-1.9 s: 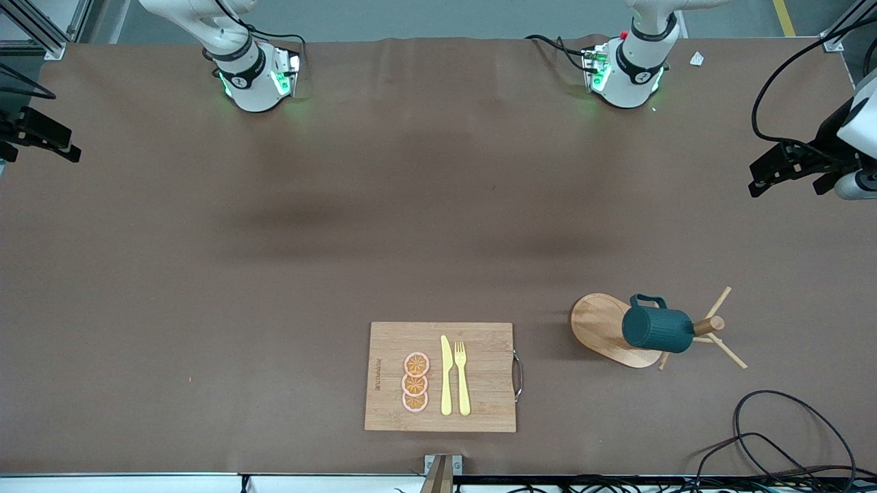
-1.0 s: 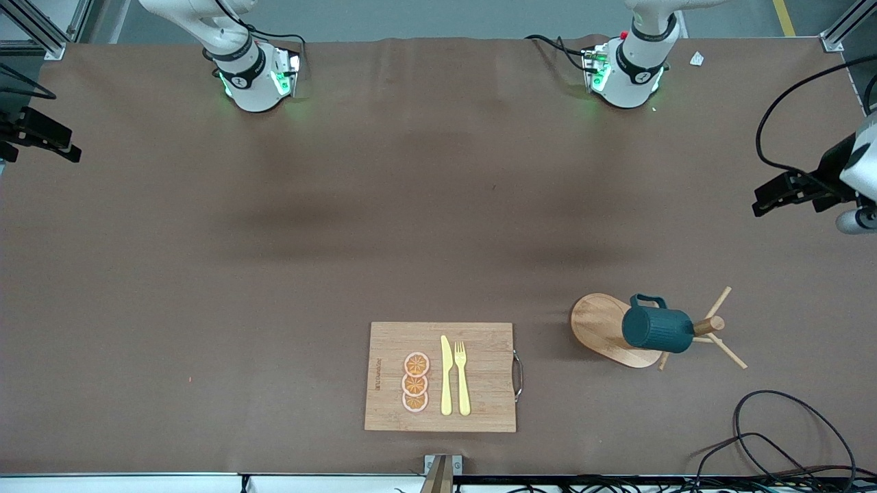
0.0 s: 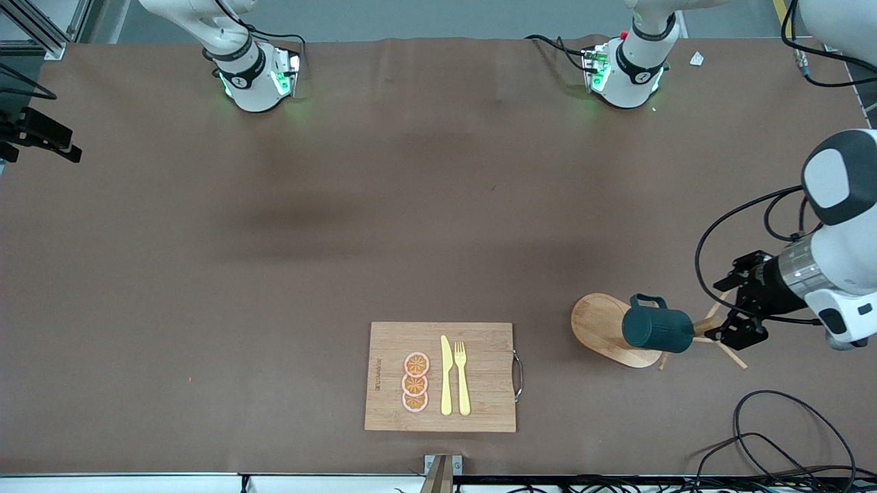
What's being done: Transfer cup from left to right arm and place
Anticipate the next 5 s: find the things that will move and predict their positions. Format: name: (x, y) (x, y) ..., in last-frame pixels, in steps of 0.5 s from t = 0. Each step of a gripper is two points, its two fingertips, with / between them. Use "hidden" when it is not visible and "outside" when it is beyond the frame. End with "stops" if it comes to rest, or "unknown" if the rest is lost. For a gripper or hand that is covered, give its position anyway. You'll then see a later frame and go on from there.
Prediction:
dark teal cup: (658, 326) (658, 326) (656, 326) (654, 326) (647, 325) (608, 310) (533, 275) (458, 241) (400, 230) (375, 224) (380, 223)
robot's left gripper: (711, 336)/(717, 291) (677, 352)/(674, 305) (663, 353)/(660, 307) (656, 349)/(653, 310) (646, 350)/(644, 310) (629, 339)/(630, 297) (534, 290)/(550, 255) (428, 238)/(461, 219) (365, 222)/(401, 217) (356, 222)/(388, 221) (367, 222)/(397, 220)
robot's right gripper: (19, 157)/(77, 157) (19, 157)/(77, 157) (19, 157)/(77, 157) (19, 157)/(77, 157) (19, 157)/(77, 157) (21, 163)/(79, 163) (27, 178)/(82, 180) (40, 204)/(93, 206) (49, 213)/(100, 215) stops

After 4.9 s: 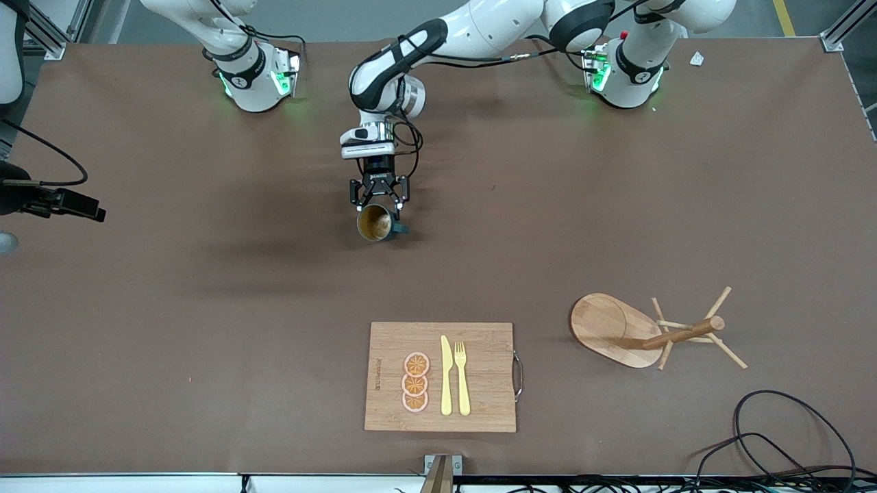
robot's left gripper: (366, 222)/(396, 220) (372, 221)/(402, 219) (376, 208)/(409, 202) (371, 182)/(406, 168) (422, 203)/(468, 189) (559, 255)/(613, 246) (660, 250)/(716, 247) (715, 231)/(773, 236) (745, 217)/(808, 221) (767, 205)/(827, 205) (758, 205)/(818, 204)
robot's right gripper: (51, 213)/(101, 217) (55, 213)/(105, 221) (84, 213)/(130, 229) (146, 218)/(185, 242) (206, 210)/(235, 244) (308, 194)/(316, 233) (367, 175)/(363, 212) (393, 177)/(389, 210) (394, 189)/(392, 209) (392, 201)/(392, 203) (372, 209)/(373, 211)

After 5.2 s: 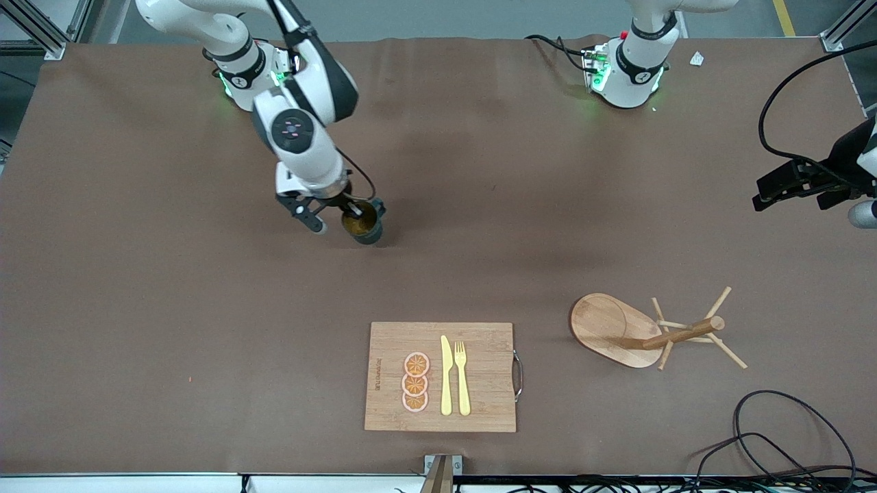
dark teal cup: (363, 222) (289, 218) (220, 222) (189, 225) (194, 227) (202, 228) stops
robot's right gripper: (348, 211)/(350, 212) (267, 217)/(269, 217) (193, 229)/(195, 228) (158, 237)/(160, 235) (178, 240)/(179, 238) (192, 241)/(193, 239) (193, 247)/(198, 236) (176, 251)/(200, 221) (143, 232)/(180, 213) (113, 205)/(156, 193) (65, 182)/(117, 174)

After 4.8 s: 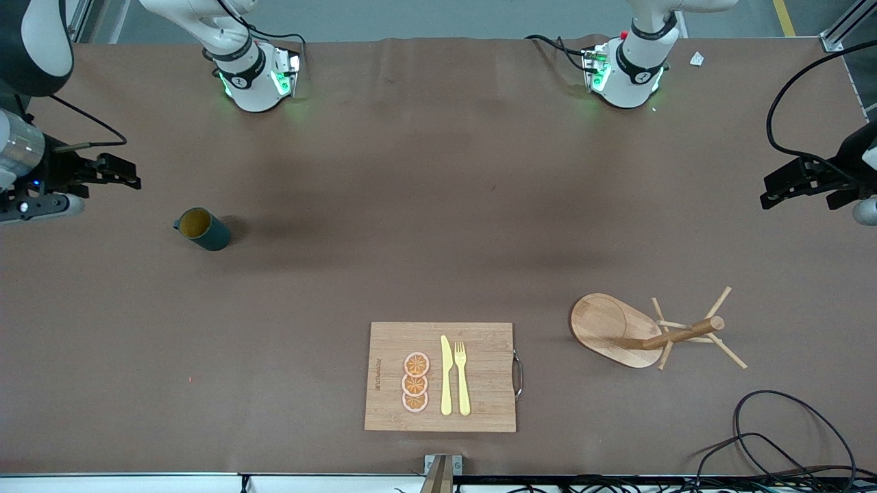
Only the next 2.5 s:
robot's right gripper: (91, 193)/(138, 185) (42, 177)/(98, 170) (37, 181)/(94, 177) (23, 151)/(80, 151) (12, 136)/(71, 136) (14, 138)/(73, 137)

